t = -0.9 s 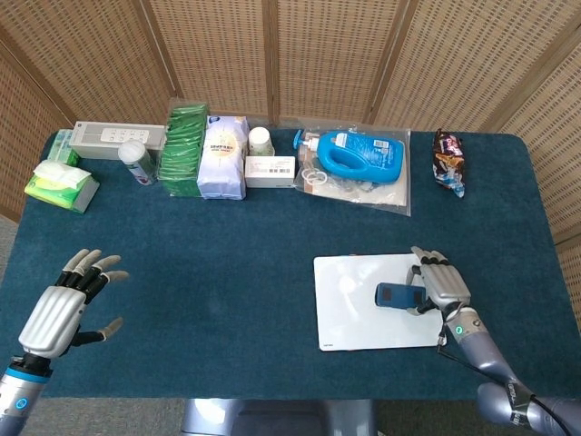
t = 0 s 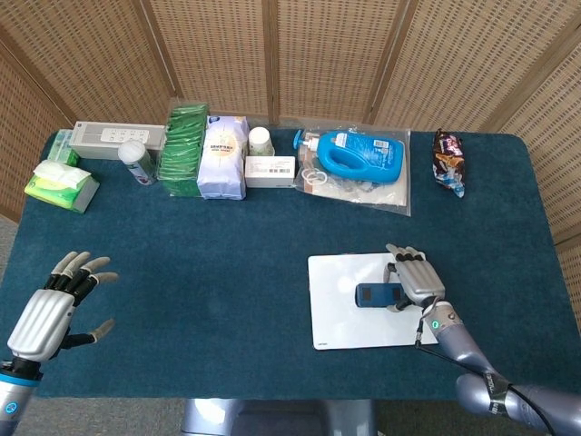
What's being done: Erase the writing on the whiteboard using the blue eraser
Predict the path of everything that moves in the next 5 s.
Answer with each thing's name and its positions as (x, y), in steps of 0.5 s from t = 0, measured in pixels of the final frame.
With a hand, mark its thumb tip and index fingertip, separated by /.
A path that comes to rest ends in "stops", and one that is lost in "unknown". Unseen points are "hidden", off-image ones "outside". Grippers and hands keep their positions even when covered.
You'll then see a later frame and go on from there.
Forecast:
blue eraser: (380, 295) (359, 294) (346, 293) (353, 293) (373, 291) (394, 278) (395, 270) stops
small whiteboard: (371, 300) (354, 299) stops
left robot hand: (113, 322)/(116, 276) (110, 322)/(112, 276) (108, 323)/(111, 277) (111, 323)/(114, 278) (115, 323)/(119, 278) (115, 324)/(119, 278) (106, 324)/(109, 279) (95, 320)/(95, 275) (82, 317)/(78, 272) (76, 319)/(69, 276) (76, 323)/(68, 281)
right robot hand: (389, 308)/(386, 281) (369, 307)/(364, 279) (355, 306)/(350, 278) (363, 306)/(359, 278) (383, 305)/(380, 277) (404, 293)/(403, 264) (406, 283)/(404, 244) (418, 273)/(418, 220) (440, 276)/(444, 232) (468, 300)/(474, 263) (478, 313)/(484, 279)

